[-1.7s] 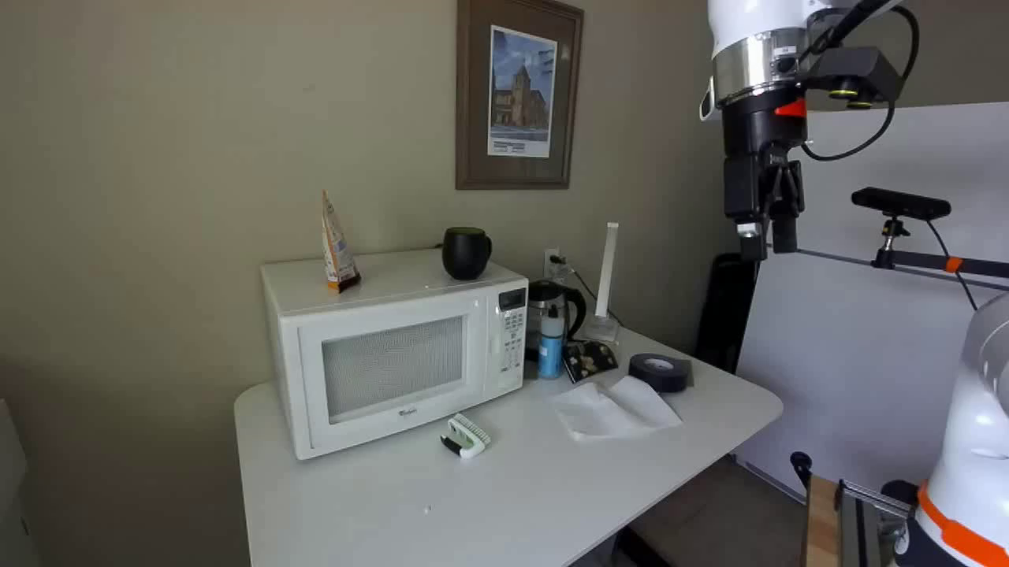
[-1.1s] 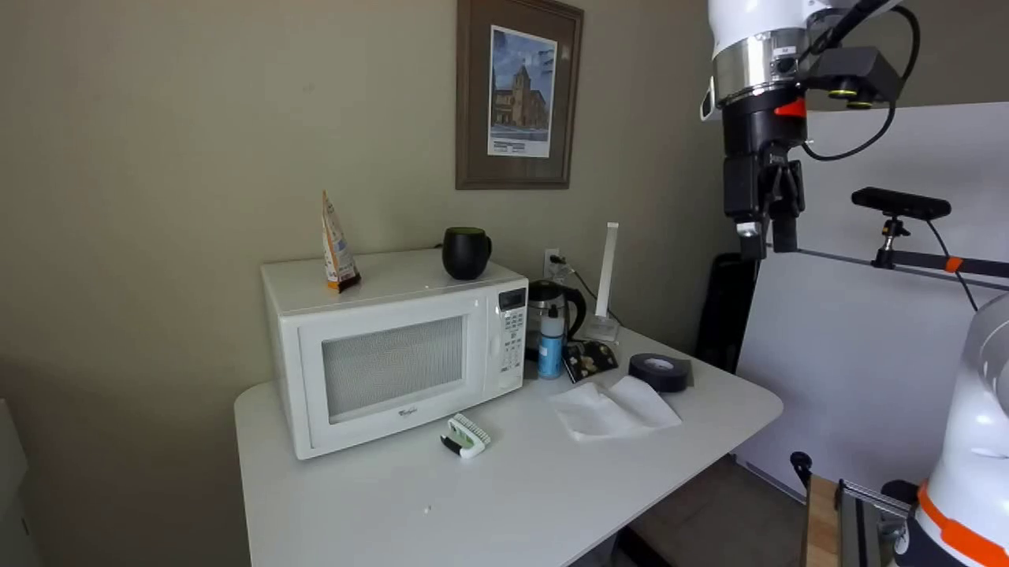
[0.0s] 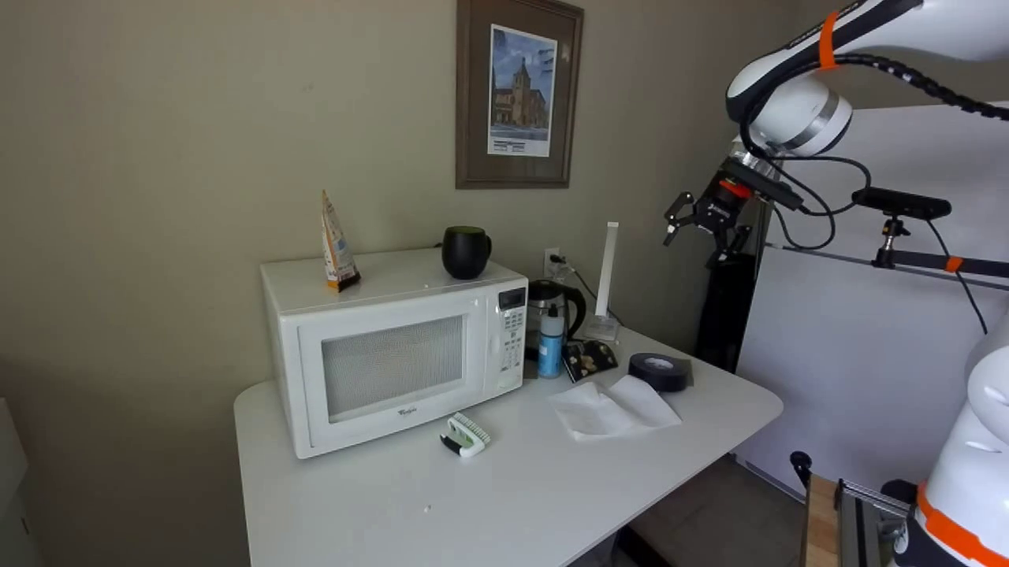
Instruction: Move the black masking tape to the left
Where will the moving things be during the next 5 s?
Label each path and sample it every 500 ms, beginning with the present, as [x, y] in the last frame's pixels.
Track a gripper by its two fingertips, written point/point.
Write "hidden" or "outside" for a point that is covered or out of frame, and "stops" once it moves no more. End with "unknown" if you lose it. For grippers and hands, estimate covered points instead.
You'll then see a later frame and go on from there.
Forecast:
black tape roll: [659, 372] [659, 372] [659, 372] [659, 372] [659, 372] [659, 372] [658, 371] [656, 369] [655, 360] [659, 336] [661, 325]
brown cardboard piece: [670, 376] [670, 376] [670, 376] [670, 376] [670, 376] [670, 376] [669, 376] [667, 376] [664, 371] [659, 355] [655, 347]
gripper: [707, 270]/[668, 249] [711, 305]/[674, 287] [713, 321]/[676, 305] [710, 323]/[673, 308] [698, 351]/[665, 336] [695, 375]/[664, 360] [692, 382]/[662, 369] [688, 380]/[672, 374] [681, 373]/[665, 366] [690, 344]/[673, 337] [693, 338]/[676, 331]

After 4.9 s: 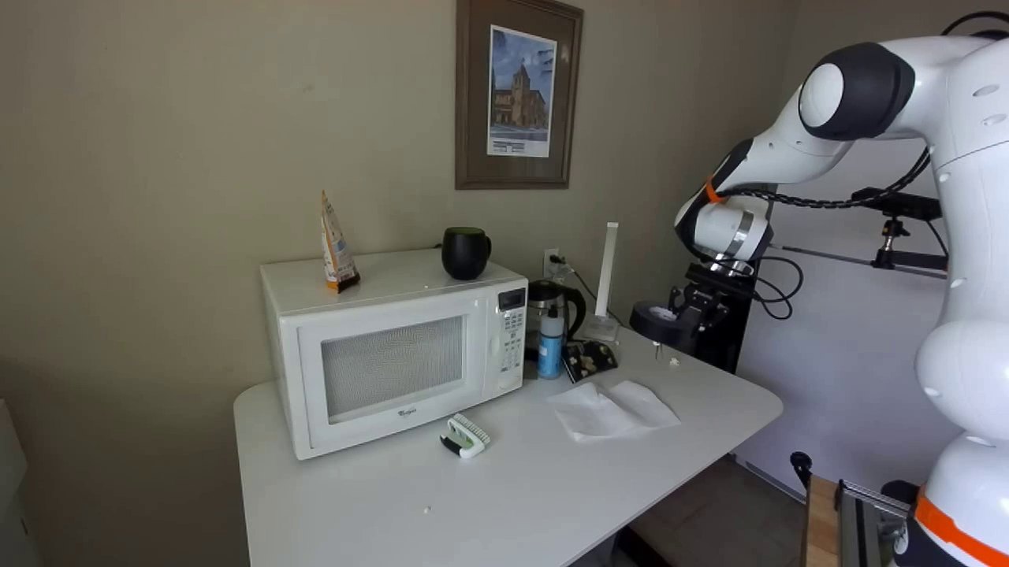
black tape roll: [662, 324] [658, 326] [655, 327] [648, 310] [646, 295] [647, 304] [644, 318] [651, 348] [656, 367] [639, 376] [606, 396]
brown cardboard piece: [657, 346] [650, 348] [642, 349] [629, 334] [626, 322] [627, 335] [615, 359] [627, 409] [642, 458] [645, 476] [645, 476]
small white lump: hidden hidden hidden [652, 333] [650, 320] [652, 324] [655, 329] [661, 352] [662, 368] [641, 371] [599, 380]
gripper: [693, 337]/[676, 330] [698, 346]/[680, 340] [697, 352]/[678, 346] [682, 323]/[664, 316] [679, 312]/[661, 304] [673, 323]/[655, 316] [676, 343]/[656, 333] [694, 369]/[671, 361] [698, 383]/[675, 376] [692, 395]/[667, 389] [657, 418]/[633, 415]

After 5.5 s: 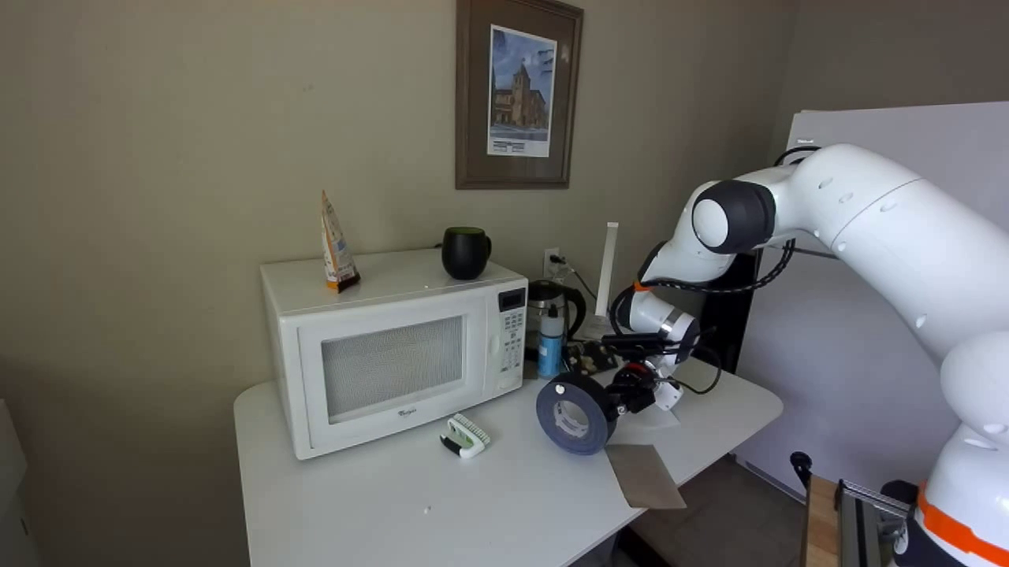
small white lump: [560, 389] [553, 390] [546, 391] [542, 391] [540, 391] [534, 391] stops
gripper: [612, 420]/[592, 418] [597, 416]/[581, 417] [597, 414]/[582, 417] [600, 404]/[578, 411] [604, 396]/[575, 405] [641, 366]/[614, 369] [679, 363]/[645, 362] [705, 380]/[657, 382] [726, 385]/[667, 393] [728, 386]/[671, 395] [688, 396]/[632, 407]

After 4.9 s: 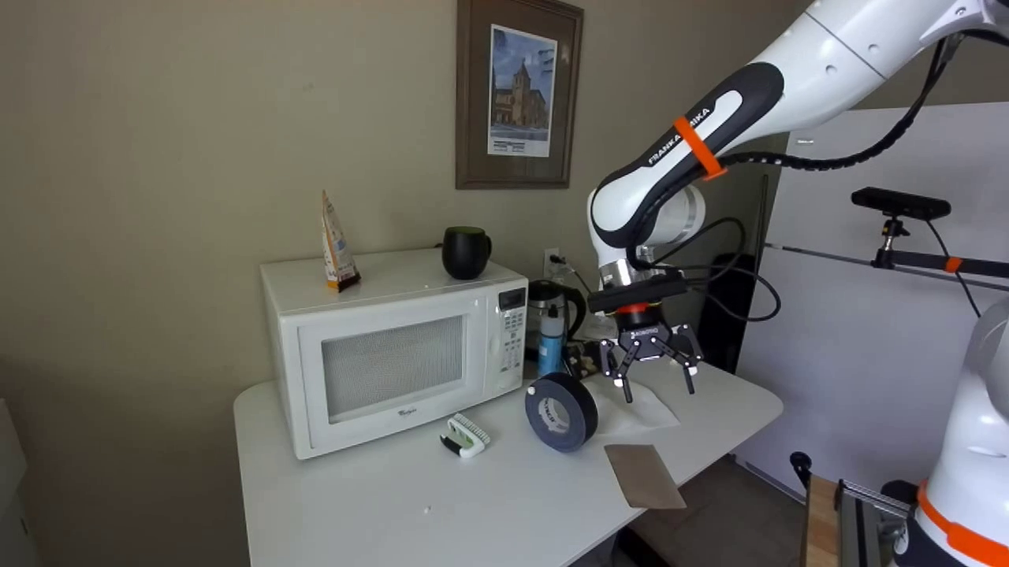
gripper: [691, 393]/[634, 403] [653, 394]/[602, 416] [618, 384]/[576, 414] [615, 380]/[574, 409] [608, 369]/[574, 399] [601, 376]/[571, 408] [584, 376]/[556, 407] [579, 374]/[551, 404] [583, 378]/[562, 402] [585, 384]/[572, 400] [582, 395]/[566, 410]

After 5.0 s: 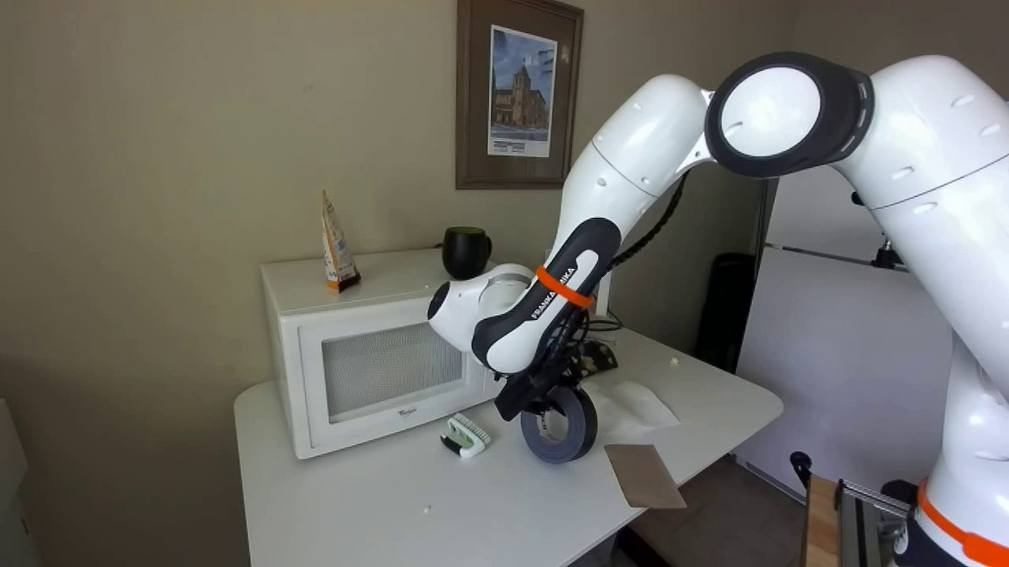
black tape roll: [558, 422] [561, 423] [550, 439] [532, 469] [514, 498] stops
gripper: [582, 395]/[566, 410] [589, 397]/[571, 411] [584, 415]/[565, 427] [569, 454]/[548, 463] [558, 478]/[536, 482] [553, 453]/[514, 453] [546, 407]/[506, 419] [548, 417]/[508, 434] [550, 428]/[510, 445] [546, 441]/[511, 456] [535, 449]/[503, 462]

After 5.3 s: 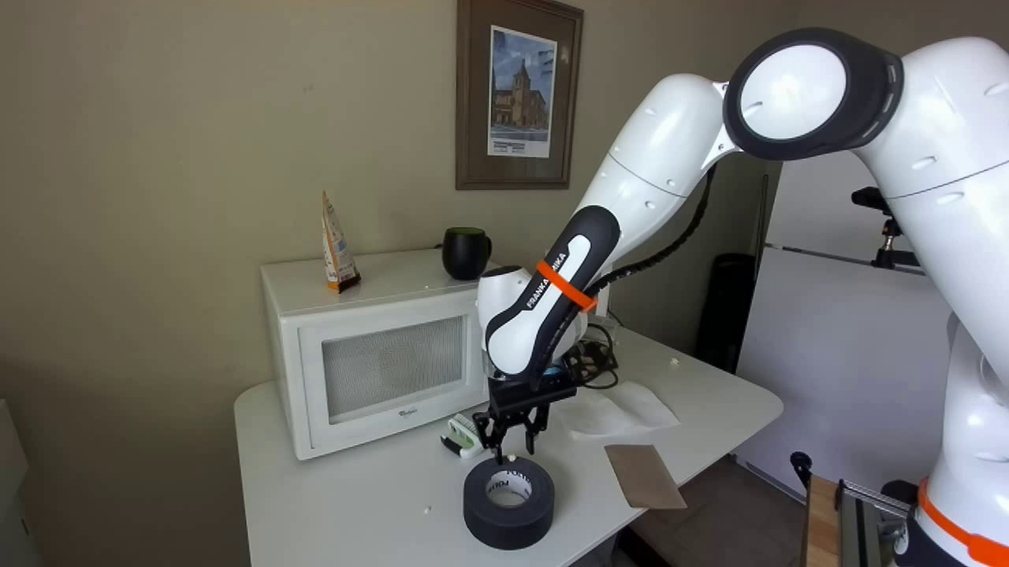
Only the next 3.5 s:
small white lump: [511, 457] [511, 457] [506, 451] [520, 427] [547, 394] [575, 361] [584, 384] [592, 410]
gripper: [529, 451]/[501, 462] [521, 455]/[503, 461] [513, 457]/[507, 458] [505, 416]/[500, 417] [551, 363]/[547, 363] [579, 357]/[562, 355] [597, 354]/[560, 348] [586, 371]/[545, 370]

